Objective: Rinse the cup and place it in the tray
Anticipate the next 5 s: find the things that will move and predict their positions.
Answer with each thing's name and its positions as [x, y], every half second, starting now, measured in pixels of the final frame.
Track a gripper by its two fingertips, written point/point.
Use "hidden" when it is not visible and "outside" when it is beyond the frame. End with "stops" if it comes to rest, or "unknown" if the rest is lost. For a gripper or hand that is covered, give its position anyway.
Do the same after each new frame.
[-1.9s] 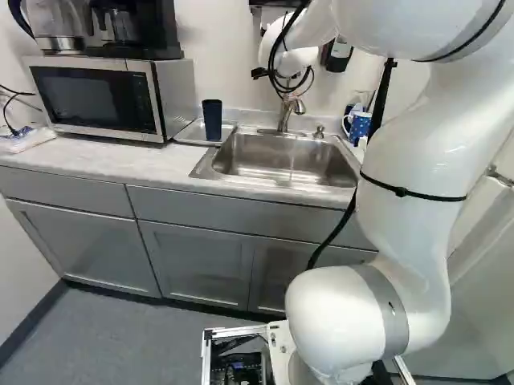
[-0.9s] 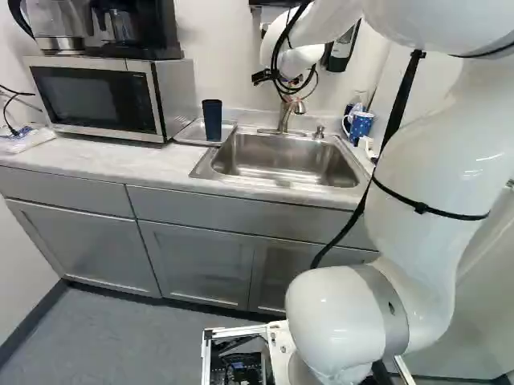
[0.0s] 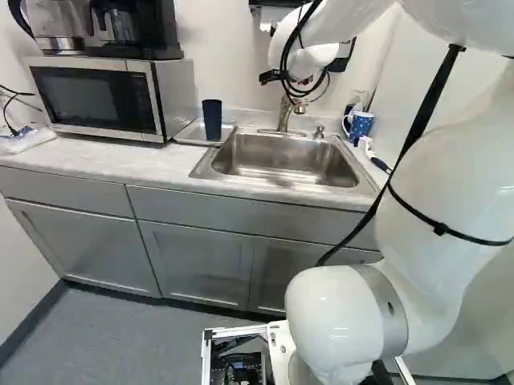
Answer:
metal faucet handle: [288, 91] [288, 91] [288, 91] [288, 91] [288, 91] [288, 91] [288, 91] [288, 90] [287, 89] [285, 86] [279, 85]
black two-finger gripper: [263, 82]/[301, 83] [271, 83]/[312, 85] [277, 92]/[318, 94] [277, 110]/[317, 112] [277, 128]/[316, 130] [277, 136]/[316, 137] stops

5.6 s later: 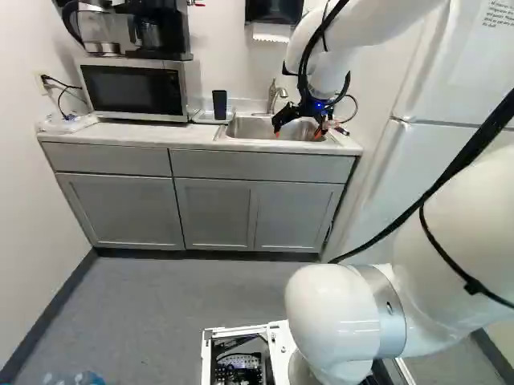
black two-finger gripper: [277, 136]/[316, 137] [277, 136]/[316, 137] [277, 136]/[316, 137] [276, 139]/[315, 140] [274, 142]/[313, 144] [272, 146]/[312, 148] [267, 152]/[308, 153] [265, 160]/[307, 161] [264, 167]/[306, 169] [262, 173]/[305, 175] [262, 176]/[305, 178]

